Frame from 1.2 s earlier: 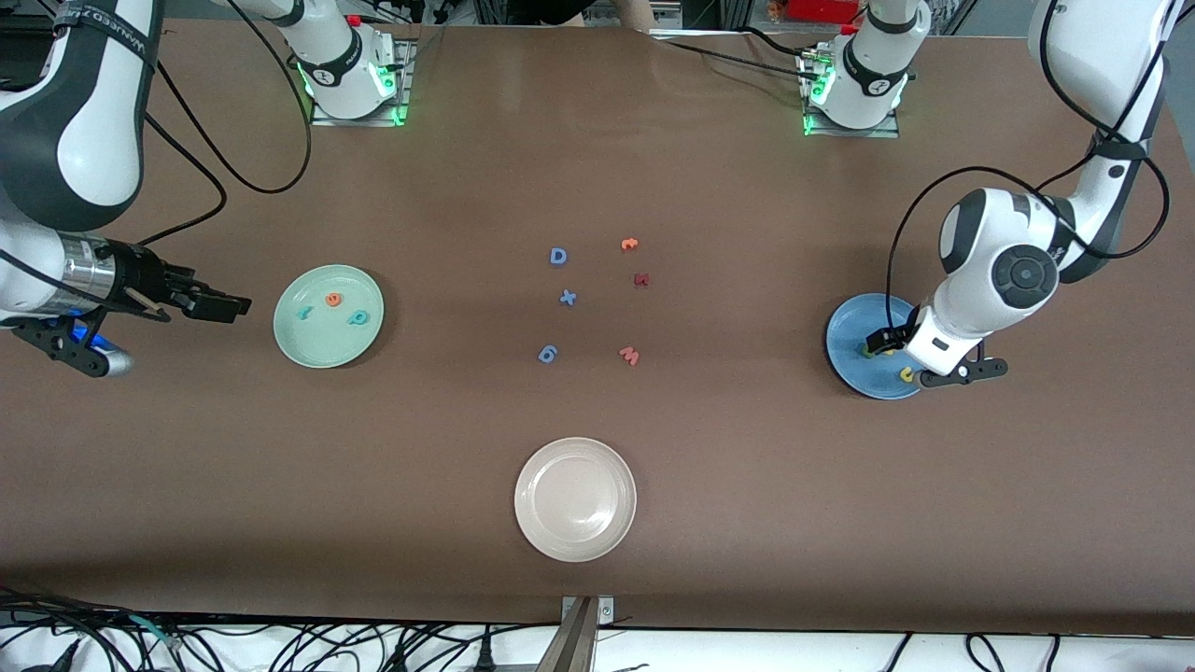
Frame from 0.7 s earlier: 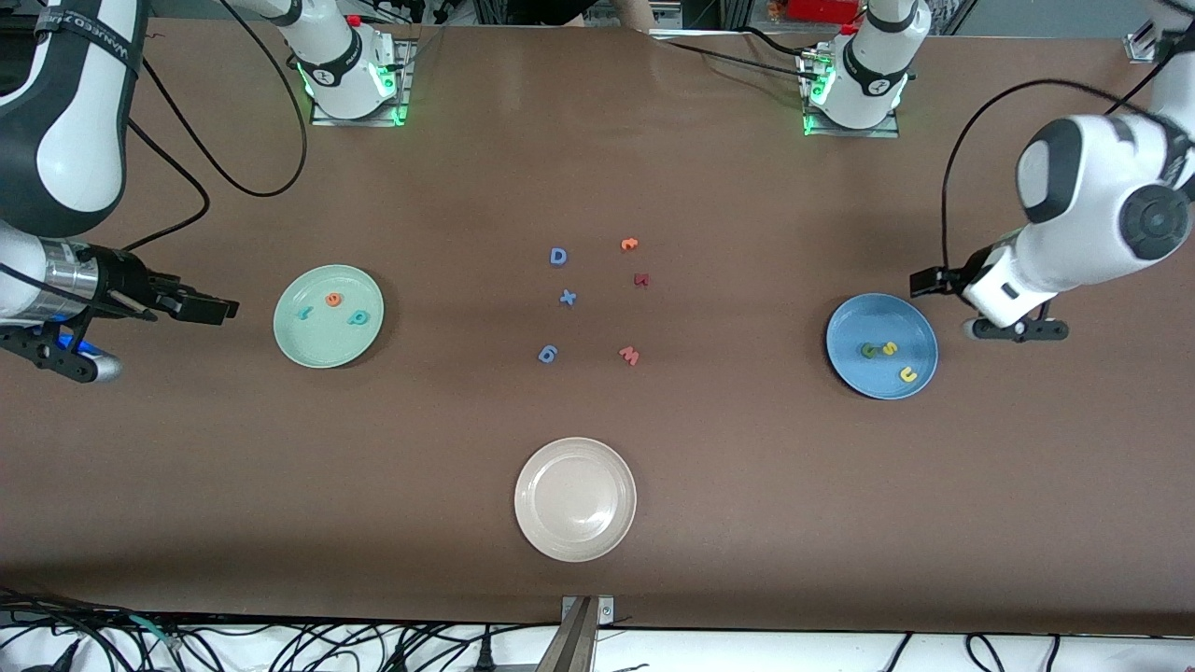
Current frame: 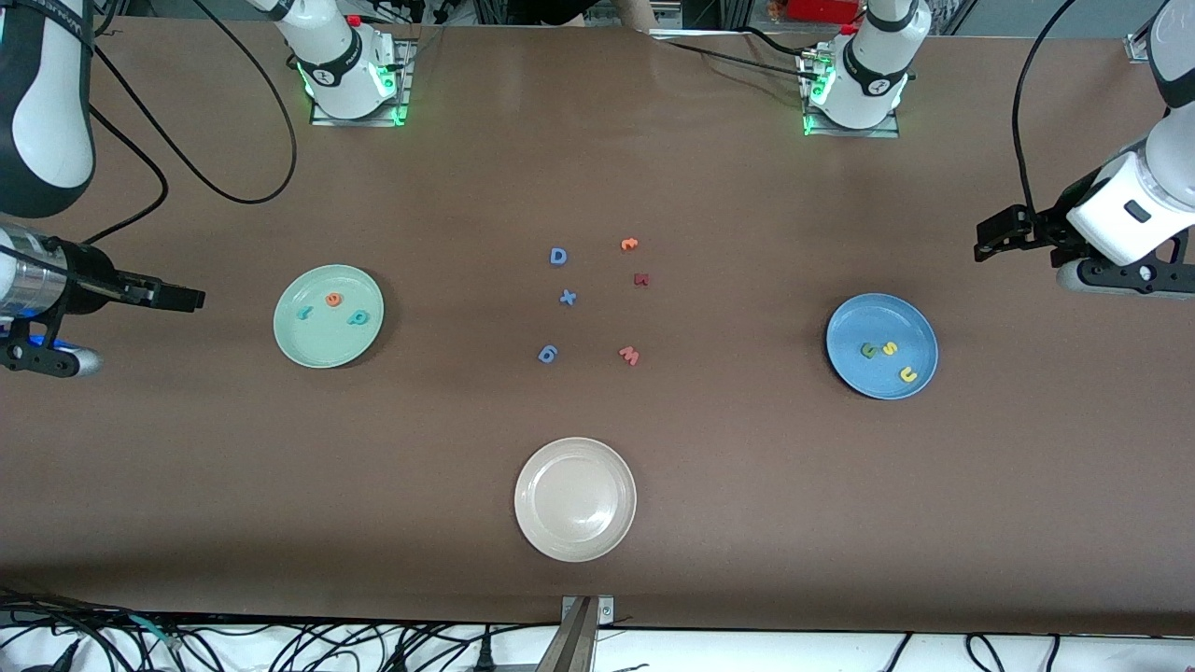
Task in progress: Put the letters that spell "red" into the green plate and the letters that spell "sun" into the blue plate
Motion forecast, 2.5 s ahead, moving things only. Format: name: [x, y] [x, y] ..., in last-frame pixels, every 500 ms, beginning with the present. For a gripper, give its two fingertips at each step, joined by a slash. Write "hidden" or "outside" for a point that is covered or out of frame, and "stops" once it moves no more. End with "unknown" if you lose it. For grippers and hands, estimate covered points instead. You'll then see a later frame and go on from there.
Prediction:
robot's right gripper: [139, 284]/[201, 300] [107, 294]/[173, 302] [112, 299]/[178, 306] stops

